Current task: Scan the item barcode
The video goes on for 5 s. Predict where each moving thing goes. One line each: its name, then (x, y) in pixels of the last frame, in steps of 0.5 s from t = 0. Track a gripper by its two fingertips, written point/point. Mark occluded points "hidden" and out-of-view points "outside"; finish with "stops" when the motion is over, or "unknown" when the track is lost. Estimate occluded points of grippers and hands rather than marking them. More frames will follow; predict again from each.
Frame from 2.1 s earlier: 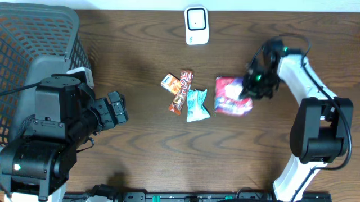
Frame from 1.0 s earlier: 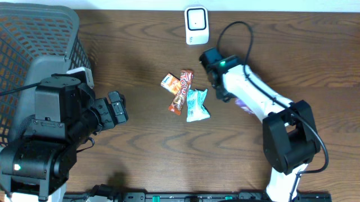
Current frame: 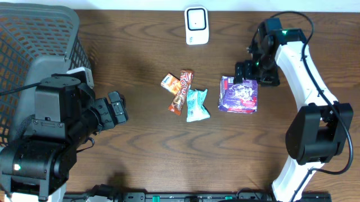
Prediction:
pink and purple packet: (238, 95) (238, 95) (245, 92) (256, 87) (253, 90) (234, 92) (229, 93) (229, 93) (223, 75) (203, 27) (195, 11)
robot's right gripper: (235, 82)/(260, 85) (245, 87)/(267, 94) (245, 99)/(245, 99) (279, 85)/(279, 85) (258, 89)/(266, 89) (206, 86)/(233, 85) (228, 64)/(256, 68) (234, 89)/(253, 95) (229, 87)/(229, 88) (205, 20)/(205, 20) (200, 14)/(201, 15)

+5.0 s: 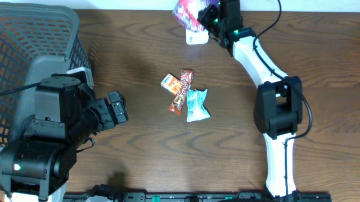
pink and purple packet: (195, 11) (220, 10) (308, 48) (329, 81) (339, 94) (343, 92) (348, 92) (352, 94) stops
light teal packet: (197, 105) (197, 105) (197, 105) (197, 105) (197, 105) (197, 105) (197, 105) (197, 105) (197, 105) (197, 105) (207, 102)
robot's right gripper: (200, 14)/(201, 15) (231, 12)/(231, 12) (320, 52)/(321, 53) (338, 63)/(357, 84) (339, 90)/(339, 90) (326, 101)/(327, 102) (342, 93)/(344, 95) (337, 66)/(345, 70) (266, 71)/(283, 83) (207, 88)/(221, 92) (190, 103)/(204, 104)

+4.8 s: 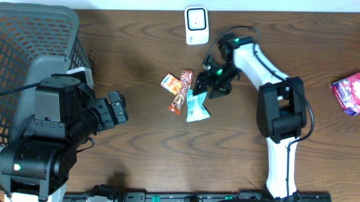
light teal packet: (197, 105) (221, 98) (244, 91) hidden hidden hidden (230, 101) (220, 75) (207, 43) (192, 19) (200, 20)
robot's right gripper: (194, 95)/(209, 97) (198, 106)/(198, 106) (243, 85)/(244, 85) (251, 95)/(253, 94) (214, 97)/(233, 93) (214, 86)/(235, 83) (224, 92)/(244, 90) (230, 102)/(231, 102) (206, 45)/(207, 45) (193, 10)/(194, 11) (203, 21)/(205, 21)

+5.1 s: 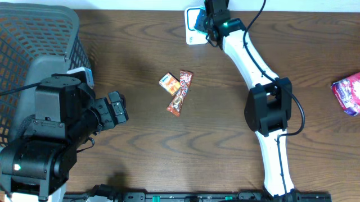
light teal packet: (202, 21) (268, 49) (321, 77) hidden hidden (327, 82) stops
red-brown candy bar: (180, 93) (180, 93) (180, 93) (180, 93) (180, 93) (180, 93) (185, 93) (189, 92) (190, 92) (192, 67) (196, 40)
robot's right gripper: (206, 19)/(207, 20) (276, 34)/(278, 35) (315, 82)/(343, 87) (309, 75)/(335, 86) (224, 66)/(245, 72) (179, 90)/(199, 89) (176, 100)/(186, 99) (186, 95)/(199, 94) (184, 90)/(192, 88) (191, 69)/(191, 69) (193, 12)/(193, 12)

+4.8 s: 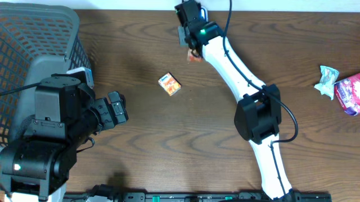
light teal packet: (327, 82) (327, 82) (327, 82) (327, 82) (327, 82) (324, 82) (319, 81) stops
red-brown candy bar: (195, 43) (197, 35) (199, 27) (236, 33) (310, 59) (334, 77) (334, 82) stops
robot's right gripper: (193, 28)/(193, 28) outside (208, 2)/(208, 2) (229, 9)/(229, 9) (331, 48)/(331, 48) (349, 55)/outside (288, 46)/(304, 56) (201, 55)/(221, 54) (170, 74)/(187, 67) (166, 85)/(180, 80) (172, 86)/(172, 86)

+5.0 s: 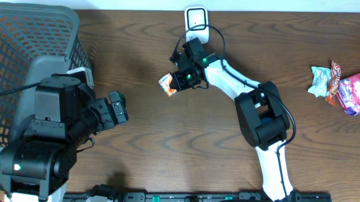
small orange box: (168, 84) hidden hidden hidden hidden (334, 78) stops
robot's right gripper: (172, 86)/(172, 86) (196, 50)/(197, 50) (213, 10)/(213, 10) (204, 19)/(205, 19) (259, 25)/(259, 25) (337, 64)/(337, 64) (330, 66)/outside (308, 40)/(344, 53) (281, 87)/(320, 92) (279, 116)/(316, 121) (278, 117)/(314, 125)

